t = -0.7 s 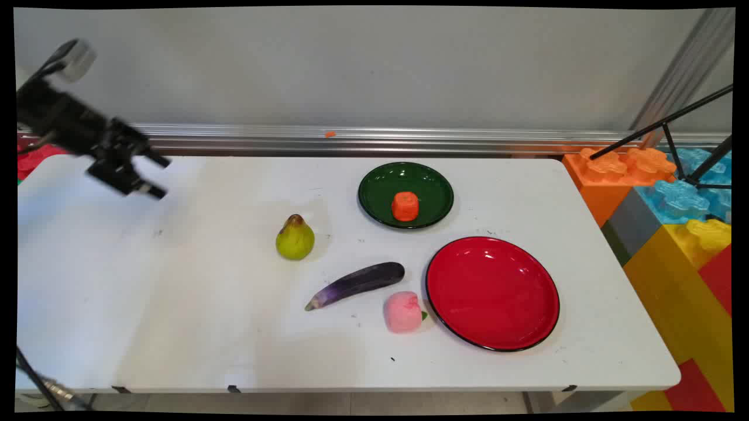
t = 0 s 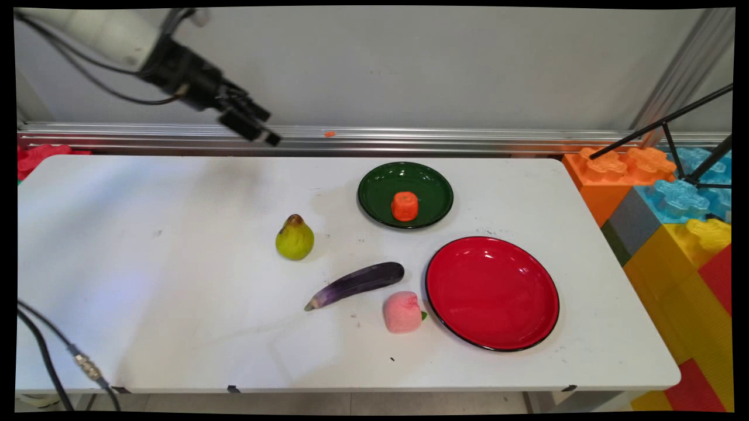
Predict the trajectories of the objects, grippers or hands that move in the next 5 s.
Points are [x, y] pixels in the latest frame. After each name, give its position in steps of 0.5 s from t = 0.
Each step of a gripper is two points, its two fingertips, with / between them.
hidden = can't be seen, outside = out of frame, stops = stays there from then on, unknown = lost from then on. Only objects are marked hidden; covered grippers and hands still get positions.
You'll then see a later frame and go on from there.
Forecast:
small orange toy pepper: [405, 206] [405, 206] [405, 206] [405, 206] [405, 206] [406, 207] [407, 208] [403, 199] [397, 189] [390, 183] [365, 214]
black robot gripper: [268, 116]/[279, 141] [324, 128]/[334, 146] [367, 149]/[377, 161] [389, 173]/[396, 185] [398, 186]/[404, 199] [402, 192]/[407, 206] [406, 197]/[411, 213] [401, 189]/[408, 205] [396, 178]/[403, 195] [388, 171]/[397, 189] [364, 201]/[371, 221]

